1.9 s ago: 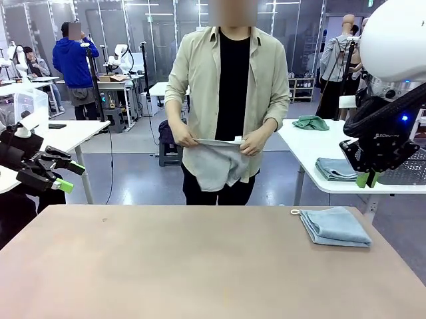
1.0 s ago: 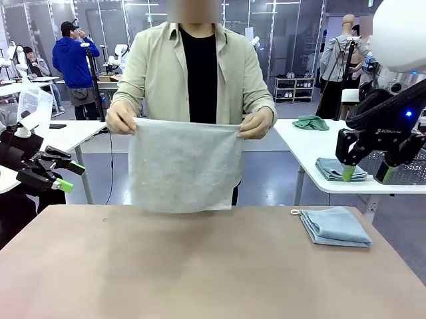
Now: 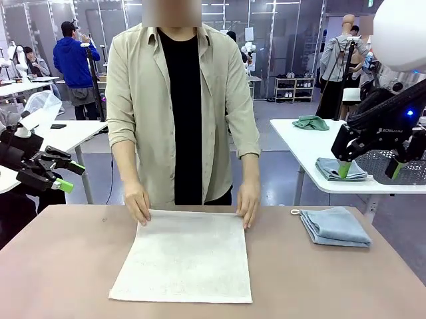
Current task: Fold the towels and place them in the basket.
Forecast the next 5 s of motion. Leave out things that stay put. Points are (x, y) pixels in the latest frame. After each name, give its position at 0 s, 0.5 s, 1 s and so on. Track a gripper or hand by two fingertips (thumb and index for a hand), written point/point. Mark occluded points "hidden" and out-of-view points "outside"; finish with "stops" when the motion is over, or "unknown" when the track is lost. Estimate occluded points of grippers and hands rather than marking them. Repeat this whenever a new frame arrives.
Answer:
hand on the left: (149, 209)/(149, 221) (149, 213)/(147, 225) (153, 210)/(149, 221) (151, 202)/(147, 210) (158, 201)/(154, 208) outside outside outside outside outside outside
hand on the right: (238, 212)/(244, 226) (239, 215)/(244, 224) (246, 203)/(251, 209) (266, 160)/(270, 166) outside outside outside outside outside outside outside
robot's left gripper: (71, 188)/(83, 172) (71, 188)/(82, 171) (85, 185)/(93, 168) (131, 223)/(131, 203) (131, 253)/(131, 230) (122, 252)/(128, 227) (106, 252)/(122, 225) (105, 253)/(120, 227) (106, 253)/(120, 226) (108, 254)/(121, 227) (107, 269)/(121, 240)
robot's right gripper: (385, 177)/(343, 175) (386, 175)/(344, 174) (364, 158)/(332, 172) (300, 171)/(288, 198) (278, 191)/(280, 220) (256, 217)/(258, 243) (246, 228)/(251, 252) (243, 227)/(249, 253) (243, 226)/(249, 253) (242, 227)/(249, 254) (240, 240)/(250, 268)

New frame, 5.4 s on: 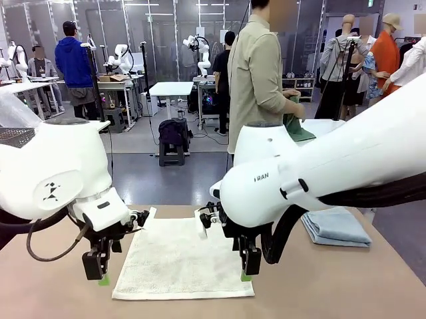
green towel: (295, 122) (306, 120) (317, 118) (339, 110) (334, 119) (328, 131) (319, 138) (310, 140) (312, 138) stops
hand on the left: (302, 109)/(304, 119) (319, 103)/(321, 113) (337, 97)/(339, 106) (355, 84)/(357, 93) (347, 99)/(347, 108) (332, 117)/(330, 126) (312, 132)/(309, 141) (305, 134)/(301, 142) (328, 130)/(326, 138) (336, 133)/(334, 142) (339, 136)/(337, 144)
hand on the right: (297, 92)/(300, 96) (307, 89)/(310, 93) (317, 85)/(321, 90) (329, 78)/(332, 82) (322, 90)/(325, 95) (309, 103)/(313, 108) outside outside outside outside outside
robot's left gripper: (104, 282)/(118, 252) (106, 301)/(119, 269) (112, 306)/(124, 275) (113, 309)/(125, 278) (113, 310)/(125, 279) (114, 308)/(123, 283) (116, 305)/(123, 287) (116, 302)/(121, 289) (118, 296)/(119, 292) (120, 290)/(121, 288) (121, 286)/(121, 285)
robot's right gripper: (237, 253)/(245, 281) (238, 261)/(245, 289) (240, 268)/(246, 296) (240, 272)/(244, 301) (239, 277)/(243, 306) (243, 282)/(246, 308) (243, 283)/(246, 305) (244, 283)/(246, 302) (244, 286)/(246, 299) (245, 291)/(245, 293) (245, 293)/(246, 296)

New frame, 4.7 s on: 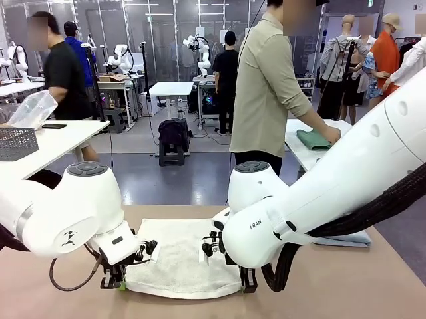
white towel: (188, 258) (188, 258) (188, 259) (188, 257) (188, 255) (188, 254) (188, 253) (188, 252) (188, 253) (188, 249) (188, 242)
green towel: (314, 139) (314, 139) (314, 140) (310, 134) (308, 129) (310, 130) (310, 132) (311, 134) stops
hand on the left: (339, 135)/(337, 144) (338, 136)/(336, 145) (332, 139)/(329, 148) (311, 140)/(306, 146) (305, 139)/(300, 145) (306, 138)/(302, 144) (307, 137)/(303, 144) (309, 137)/(305, 144) (318, 135)/(315, 142) stops
hand on the right: outside outside (300, 123)/(302, 129) (300, 114)/(303, 120) (305, 111)/(310, 116) (307, 114)/(312, 119) (303, 118)/(307, 123) (299, 122)/(302, 127) outside outside outside
robot's left gripper: (121, 288)/(121, 286) (121, 285)/(121, 283) (121, 285)/(121, 284) (122, 281)/(122, 280) (121, 275)/(122, 273) (121, 275)/(121, 274) (121, 275)/(121, 274) (121, 266)/(122, 264) (121, 267)/(121, 265) (121, 263)/(121, 261) (121, 233)/(121, 232)
robot's right gripper: (245, 292)/(246, 295) (245, 294)/(246, 297) (245, 293)/(245, 296) (245, 287)/(245, 290) (245, 279)/(247, 287) (246, 280)/(247, 288) (246, 286)/(246, 287) (243, 278)/(244, 280) (245, 281)/(245, 283) (245, 278)/(245, 279) (243, 247)/(244, 248)

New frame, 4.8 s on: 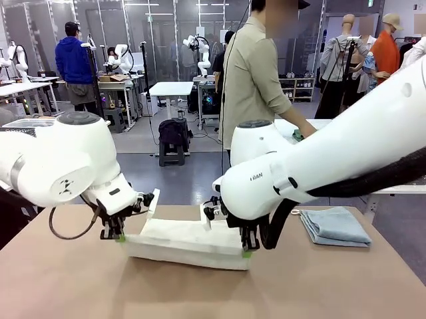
white towel: (188, 244) (187, 240) (186, 235) (187, 235) stops
green towel: (309, 136) hidden hidden hidden (341, 161) stops
hand on the left: (317, 136)/(315, 143) outside outside outside (355, 164)/(352, 173) (354, 167)/(355, 175) (350, 172)/(350, 181) (290, 179)/(285, 188) (268, 177)/(263, 185) (288, 177)/(284, 185) (329, 172)/(326, 182)
robot's left gripper: (120, 242)/(120, 241) (124, 226)/(125, 225) (127, 216)/(127, 215) (132, 216)/(132, 215) (137, 215)/(137, 214) (140, 214)/(140, 213) (139, 218)/(142, 210) (139, 207)/(144, 191) (136, 197)/(141, 179) (97, 183)/(106, 164) (73, 188)/(85, 168)
robot's right gripper: (247, 259)/(247, 260) (238, 232)/(238, 234) (238, 221)/(239, 222) (237, 218)/(238, 219) (240, 221)/(240, 222) (241, 223)/(241, 224) (239, 220)/(241, 228) (238, 203)/(241, 217) (239, 199)/(239, 213) (247, 178)/(233, 185) (263, 209)/(241, 201)

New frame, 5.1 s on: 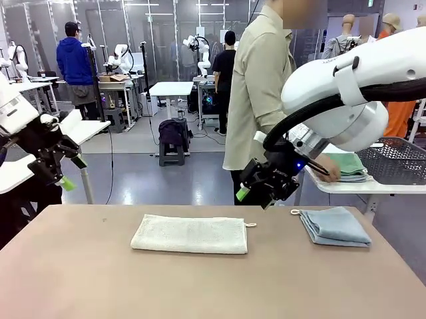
green towel: (341, 163) (339, 163) (336, 162) (333, 160) (330, 159) (330, 159) (330, 158) hidden hidden hidden (344, 106)
folded blue-grey towel: (341, 171) (341, 171) (339, 170) (335, 169) (331, 168) (331, 169) (331, 165) hidden hidden hidden (342, 112)
dark grey plastic basket: (394, 161) (394, 161) (394, 161) (390, 159) (382, 156) (357, 143) (341, 136) hidden (335, 134) stops
hand on the left: (338, 171)/(335, 181) (347, 171)/(344, 182) (347, 171)/(343, 182) (342, 171)/(338, 181) (337, 169)/(334, 177) (335, 168)/(333, 177) (339, 163)/(333, 173) outside (353, 104)/(355, 112) (358, 97)/(359, 105) (359, 93)/(357, 103)
hand on the right: outside outside outside outside (347, 136)/(351, 134) outside outside outside (308, 122)/(313, 118) (308, 122)/(315, 118) (308, 122)/(318, 117)
robot's left gripper: (71, 188)/(84, 168) (63, 181)/(76, 161) (58, 178)/(69, 160) stops
robot's right gripper: (262, 208)/(240, 199) (261, 208)/(238, 197) (261, 208)/(238, 197) (260, 209)/(238, 198) (255, 215)/(234, 204) (253, 220)/(233, 210) (253, 226)/(232, 216) (251, 230)/(230, 220) (246, 231)/(225, 222) stops

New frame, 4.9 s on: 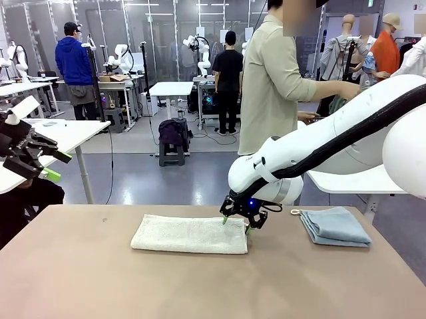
green towel: (346, 103) (335, 116) hidden hidden hidden hidden hidden hidden hidden hidden hidden
folded blue-grey towel: (345, 110) (332, 121) hidden hidden hidden hidden hidden hidden hidden hidden hidden
hand on the left: (362, 90)/(359, 100) (347, 106)/(347, 116) outside outside outside outside outside (310, 128)/(307, 138) outside outside outside
robot's right gripper: (246, 233)/(225, 223) (247, 234)/(225, 225) (248, 236)/(226, 227) (249, 234)/(226, 227) (247, 235)/(228, 230) (249, 235)/(230, 231) (248, 236)/(232, 232) (247, 236)/(234, 233) (244, 236)/(237, 235) (241, 235)/(240, 235) (242, 235)/(241, 235)

